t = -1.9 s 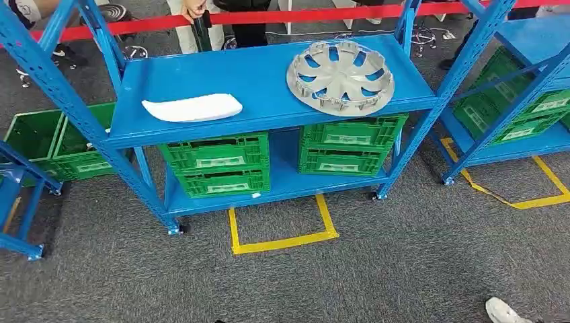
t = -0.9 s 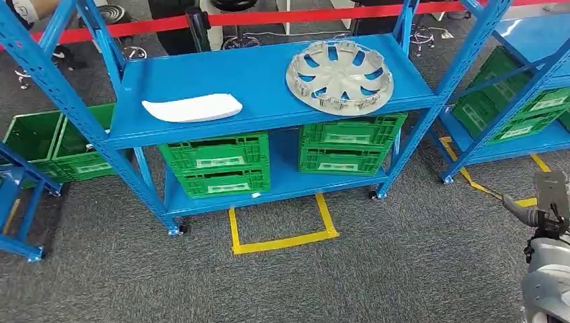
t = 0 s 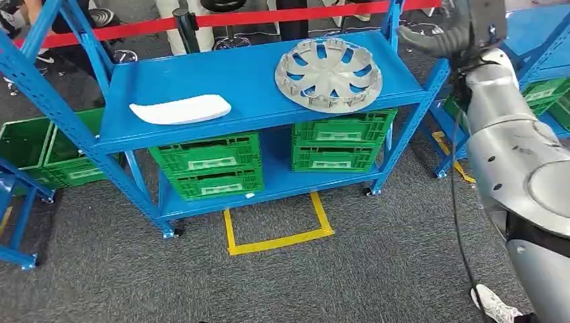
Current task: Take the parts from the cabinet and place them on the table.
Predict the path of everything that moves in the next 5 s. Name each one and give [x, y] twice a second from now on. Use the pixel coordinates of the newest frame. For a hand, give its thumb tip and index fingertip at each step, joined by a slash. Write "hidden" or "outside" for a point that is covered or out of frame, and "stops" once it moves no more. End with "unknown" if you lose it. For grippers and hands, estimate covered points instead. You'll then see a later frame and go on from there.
silver wheel cover: [329, 75] [338, 76] [340, 76] [344, 76] [343, 76] [343, 76] [343, 76] [343, 76] [341, 77] [332, 82] [331, 94]
right robot hand: [400, 31]/[443, 2] [355, 23]/[403, 0] [346, 52]/[367, 2] [363, 87]/[384, 40] [371, 90]/[390, 55] [373, 91]/[393, 56] [377, 91]/[398, 55] [382, 91]/[404, 55] stops

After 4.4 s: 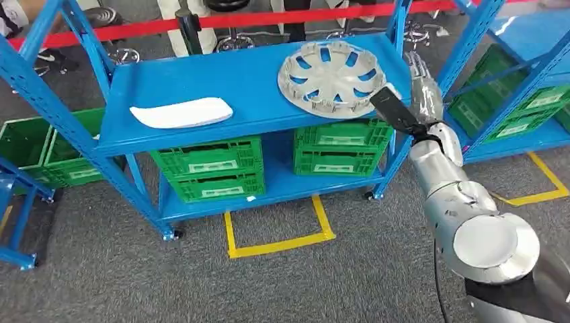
silver wheel cover: [332, 79] [331, 92] [330, 104] [324, 120] [339, 133] [327, 132] [332, 133] [332, 133] [332, 133] [334, 132] [341, 132]
right robot hand: [385, 91]/[406, 54] [386, 93]/[407, 56] [387, 94]/[409, 58] [387, 93]/[409, 57] [384, 96]/[406, 62] [379, 100]/[398, 67] [361, 120]/[388, 66] [348, 127]/[372, 73] [318, 153]/[330, 101] [308, 168]/[314, 120] [329, 157]/[343, 110]

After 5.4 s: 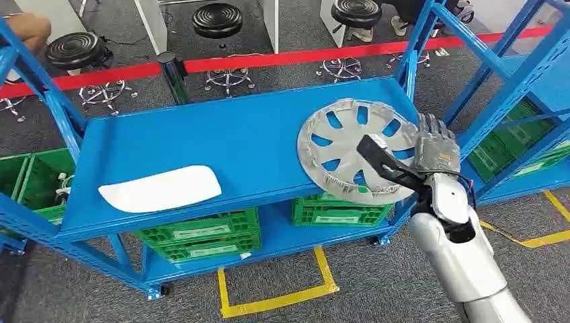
right robot hand: [385, 162]/[419, 115] [369, 172]/[398, 106] [354, 182]/[377, 96] [354, 194]/[358, 124] [361, 194]/[366, 134] [361, 197]/[364, 148] [360, 202]/[357, 163] [371, 210]/[372, 174] [383, 218]/[386, 184] [391, 224]/[398, 190] [388, 217]/[396, 177]

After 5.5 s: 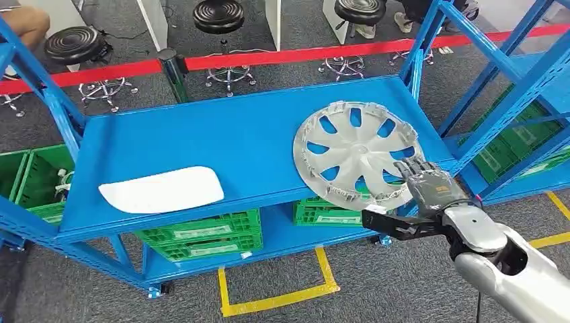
right robot hand: [386, 211]/[395, 163] [390, 211]/[400, 171] [376, 217]/[379, 179] [375, 216]/[376, 175] [374, 215]/[374, 170] [374, 215]/[373, 167] [378, 215]/[381, 163] [384, 215]/[390, 161] [390, 212]/[392, 154] [395, 209]/[393, 151] [393, 200]/[399, 132]

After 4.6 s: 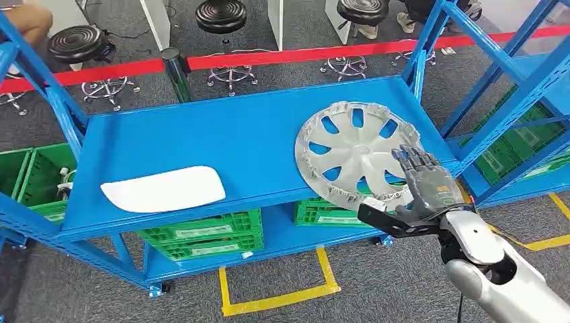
silver wheel cover: [361, 156] [361, 156] [356, 161] [350, 167] [366, 182] [361, 186] stops
right robot hand: [396, 209]/[393, 151] [393, 198]/[401, 128] [389, 196]/[403, 120] [385, 196]/[403, 116] [387, 195]/[408, 115] [386, 195]/[407, 117] [383, 197]/[402, 118] [376, 221]/[374, 155] [374, 228]/[369, 176] [361, 221]/[355, 167] [355, 223]/[348, 175]

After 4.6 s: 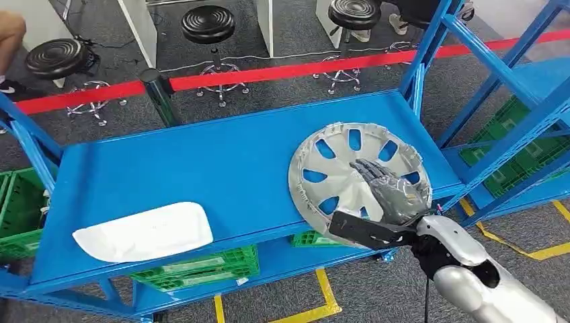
silver wheel cover: [360, 186] [360, 186] [360, 186] [357, 183] [354, 181] [354, 180] [354, 177] stops
right robot hand: [358, 220]/[351, 164] [354, 224]/[347, 177] [350, 228]/[344, 190] [342, 228]/[336, 200] [339, 228]/[332, 201] [337, 227]/[329, 195] [335, 225]/[326, 188] [333, 223]/[325, 183] [335, 222]/[329, 185] [335, 222]/[332, 188] [334, 222]/[335, 191]

